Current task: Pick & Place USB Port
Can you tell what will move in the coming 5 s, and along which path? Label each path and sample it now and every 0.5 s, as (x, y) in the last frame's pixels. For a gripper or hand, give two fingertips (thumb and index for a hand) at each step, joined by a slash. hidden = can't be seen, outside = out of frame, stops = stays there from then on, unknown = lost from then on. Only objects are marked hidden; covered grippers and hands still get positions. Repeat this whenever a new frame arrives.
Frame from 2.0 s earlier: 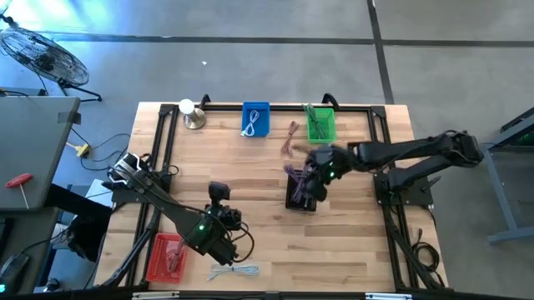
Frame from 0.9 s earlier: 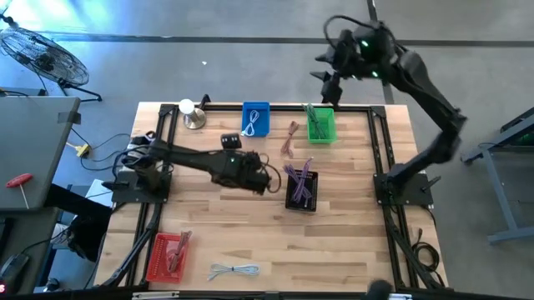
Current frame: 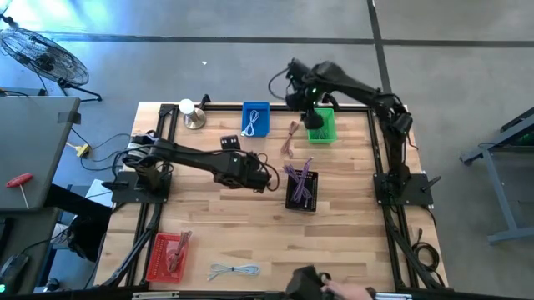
pink coiled USB cable: (290, 139) (290, 139) (290, 139) (290, 139) (290, 139) (290, 139) (289, 138) (288, 137) (287, 134) (283, 125) (286, 121)
human hand: (322, 289)/(325, 280) (307, 292)/(310, 283) (308, 288)/(310, 280) (309, 289)/(311, 283) (303, 289)/(306, 283) (303, 289)/(306, 283) (306, 290)/(308, 284) (309, 292)/(310, 285) (311, 292)/(312, 287) outside outside
robot's right gripper: (301, 121)/(298, 112) (292, 128)/(288, 119) (289, 131)/(286, 123) (293, 139)/(289, 132) (289, 140)/(286, 134) (290, 143)/(286, 137) (288, 141)/(286, 138) (286, 138)/(286, 138) (289, 134)/(289, 134) (286, 122)/(286, 122) (292, 113)/(292, 113)

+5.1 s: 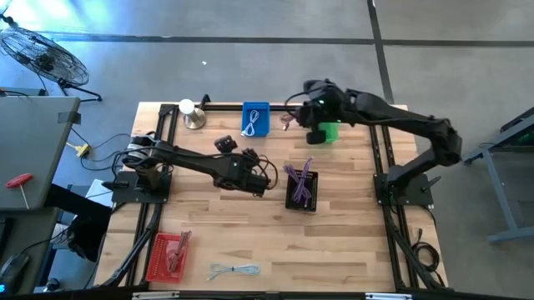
pink coiled USB cable: (287, 120) (306, 139) (310, 162) (315, 182) (307, 185) (307, 189) (307, 188) (306, 180) (303, 179) (282, 186) (232, 202)
robot's left gripper: (234, 142)/(241, 156) (242, 137)/(251, 147) (274, 163)/(277, 177) (294, 170)/(295, 186) (302, 190)/(297, 207) (305, 186)/(298, 201) (310, 190)/(302, 205) (310, 194)/(309, 196) (309, 195)/(308, 196) (279, 185)/(279, 186) (235, 197)/(236, 198)
robot's right gripper: (295, 113)/(295, 113) (313, 131)/(313, 131) (315, 150)/(315, 150) (317, 177)/(317, 177) (310, 184)/(310, 184) (309, 188)/(309, 188) (308, 187)/(308, 187) (306, 182)/(306, 182) (303, 170)/(301, 165) (314, 127)/(317, 117) (313, 127)/(315, 118)

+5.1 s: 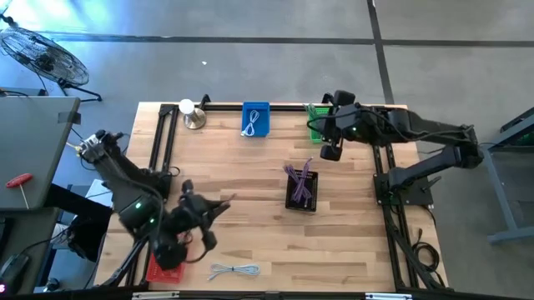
robot's left gripper: (230, 201)/(231, 202) (214, 225)/(215, 226) (215, 225)/(215, 226) (225, 192)/(225, 193) (206, 212)/(207, 212) (189, 226)/(190, 227) (183, 231)/(184, 232) (184, 241)/(184, 242) (186, 240)/(186, 241) (183, 239)/(190, 242) (190, 234)/(198, 239)
robot's right gripper: (313, 126)/(315, 118) (306, 128)/(308, 120) (294, 136)/(295, 128) (282, 142)/(282, 134) (282, 142)/(283, 134) (282, 146)/(282, 138) (282, 148)/(281, 140) stops

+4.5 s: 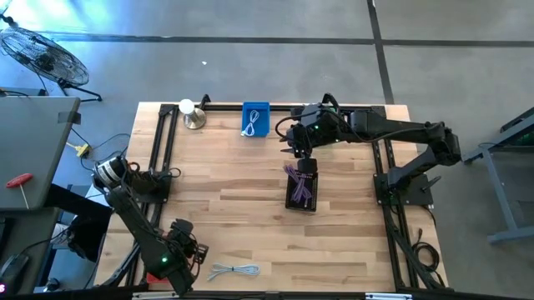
light blue coiled USB cable: (234, 271) (234, 271) (234, 271) (234, 271) (234, 271) (234, 271) (234, 271) (234, 271) (234, 271) (232, 263) (249, 204)
robot's left gripper: (183, 239)/(190, 242) (190, 234)/(198, 239) (227, 256)/(226, 267) (225, 263)/(227, 273) (238, 269)/(238, 278) (239, 263)/(240, 273) (240, 268)/(241, 277) (242, 268)/(243, 277) (244, 278)/(244, 279) (240, 266)/(240, 266) (252, 207)/(252, 207)
robot's right gripper: (281, 151)/(280, 143) (281, 151)/(280, 143) (284, 157)/(282, 149) (287, 166)/(285, 158) (292, 194)/(289, 186) (297, 214)/(293, 206) (299, 219)/(294, 210) (299, 219)/(294, 210) (301, 224)/(296, 216) stops

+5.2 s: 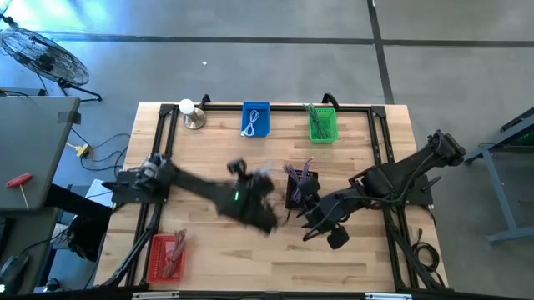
light blue coiled USB cable: (258, 176) (248, 127) (246, 111) (250, 119) (251, 123) stops
robot's left gripper: (258, 174)/(258, 174) (248, 112)/(248, 112) (254, 86)/(254, 86) (259, 101)/(259, 101) (261, 107)/(261, 107) (256, 118)/(256, 118) (257, 116)/(258, 117) (261, 114)/(262, 115) (246, 110)/(247, 111) (198, 112)/(198, 112) (179, 140)/(179, 140)
robot's right gripper: (303, 226)/(298, 218) (309, 226)/(307, 218) (313, 224)/(313, 221) (318, 209)/(318, 208) (321, 214)/(321, 214) (321, 214)/(321, 214) (320, 211)/(320, 210) (321, 213)/(321, 213) (319, 200)/(319, 200) (351, 152)/(351, 152) (372, 142)/(372, 142)

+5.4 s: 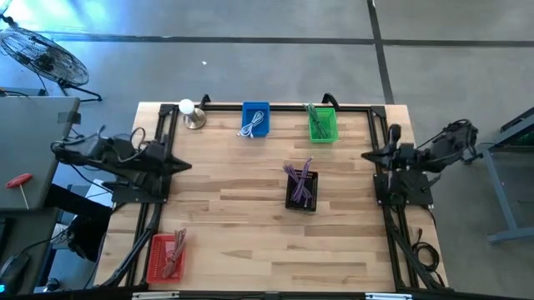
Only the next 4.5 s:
robot's left gripper: (191, 165)/(191, 165) (204, 184)/(204, 184) (209, 191)/(209, 191) (210, 195)/(210, 195) (210, 196)/(210, 196) (212, 188)/(211, 195) (213, 189)/(212, 196) (214, 188)/(214, 188) stops
robot's right gripper: (362, 156)/(362, 156) (359, 158)/(359, 158) (351, 163)/(351, 163) (343, 166)/(343, 166) (342, 162)/(342, 162) (341, 163)/(342, 161) (343, 160)/(343, 159) (343, 159)/(343, 159) (340, 165)/(340, 165) (336, 165)/(336, 165)

